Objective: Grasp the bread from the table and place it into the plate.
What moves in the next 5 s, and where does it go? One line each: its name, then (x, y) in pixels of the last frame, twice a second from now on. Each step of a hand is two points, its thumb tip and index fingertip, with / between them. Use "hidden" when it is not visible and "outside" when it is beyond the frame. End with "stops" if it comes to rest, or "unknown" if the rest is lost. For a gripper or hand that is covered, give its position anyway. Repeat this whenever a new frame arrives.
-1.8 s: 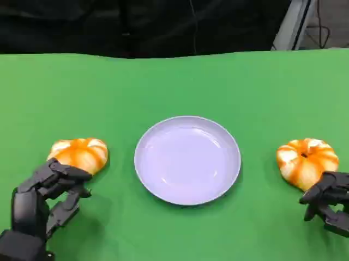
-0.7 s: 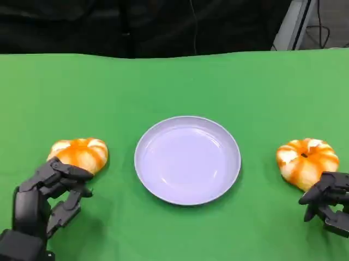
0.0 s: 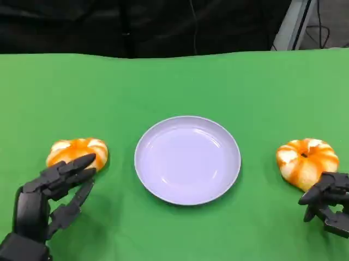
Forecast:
left robot hand: (93, 181)/(95, 155) (90, 186)/(86, 147) (88, 190)/(77, 140) (91, 188)/(80, 134) (94, 186)/(84, 128) (97, 186)/(88, 126) (100, 186)/(93, 130) (97, 183)/(93, 131) (95, 180)/(92, 133) (93, 177)/(93, 135) (91, 173)/(95, 141)

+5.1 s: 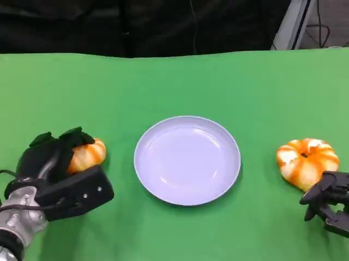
orange striped bread roll: (76, 155) (77, 154) (77, 154) (77, 154) (80, 152) (84, 148) (101, 129) (123, 127) (145, 129) (165, 134) (180, 139)
left robot hand: (91, 173)/(95, 142) (91, 173)/(94, 142) (91, 173)/(94, 142) (92, 173)/(95, 143) (93, 172)/(97, 141) (98, 168)/(101, 136) (111, 152)/(118, 119) (131, 150)/(140, 117) (152, 153)/(162, 119) (171, 157)/(182, 124) (185, 162)/(196, 130)

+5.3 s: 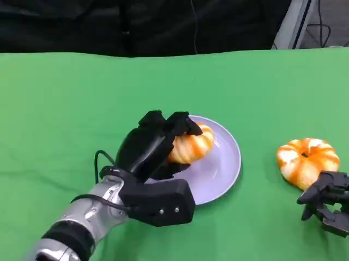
orange striped bread roll: (185, 142) (186, 148) (185, 152) (187, 154) (187, 155) stops
left robot hand: (190, 165)/(202, 133) (190, 170)/(202, 139) (189, 172)/(203, 140) (189, 176)/(205, 140) (193, 178)/(205, 138) (196, 181)/(204, 137) (196, 180)/(201, 132) (193, 177)/(197, 127) (183, 174)/(186, 121) (167, 176)/(168, 121) (150, 180)/(148, 126)

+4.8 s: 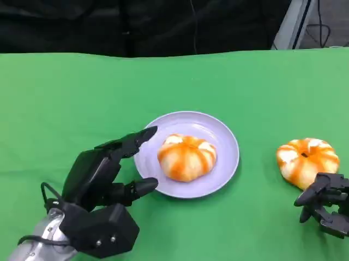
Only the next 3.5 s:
left robot hand: (158, 182)/(158, 127) (139, 178)/(134, 126) (121, 182)/(115, 133) (117, 182)/(110, 137) (110, 180)/(103, 143) (99, 180)/(105, 167) (90, 181)/(100, 177) (88, 183)/(97, 180)

